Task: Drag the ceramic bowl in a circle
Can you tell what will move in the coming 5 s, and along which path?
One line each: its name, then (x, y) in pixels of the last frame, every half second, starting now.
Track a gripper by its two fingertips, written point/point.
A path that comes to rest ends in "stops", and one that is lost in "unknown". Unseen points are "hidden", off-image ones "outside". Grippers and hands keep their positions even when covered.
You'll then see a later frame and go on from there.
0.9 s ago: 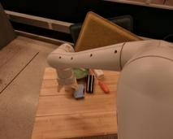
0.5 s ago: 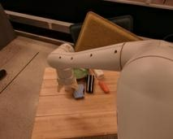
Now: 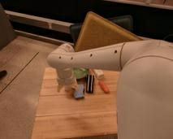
robot's right gripper: (60, 92)/(77, 90) (60, 92)/(77, 90) (60, 92)/(77, 90) (61, 89)/(78, 88) (79, 70)/(95, 70) (82, 71)/(98, 70) (83, 71)/(97, 70) (82, 71)/(95, 70) (83, 71)/(96, 70) (83, 72)/(96, 71) (80, 73)/(92, 72)

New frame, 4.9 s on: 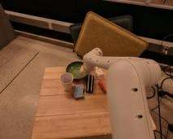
green ceramic bowl: (77, 70) (77, 70) (79, 72) (81, 74) (79, 72) (73, 71) (74, 72) (84, 75) (83, 72) (80, 70) (78, 70)
black and white striped object: (90, 84) (90, 84) (91, 84) (93, 84) hidden hidden (93, 84) (95, 86) hidden hidden hidden
robot's right gripper: (81, 73)/(93, 72) (80, 74)/(90, 73) (85, 73)/(86, 72) (91, 73)/(92, 73) (89, 71)/(89, 71) (83, 69)/(83, 69) (81, 70)/(82, 70) (92, 73)/(93, 73) (96, 69)/(97, 69) (87, 68)/(88, 68) (85, 69)/(91, 67)

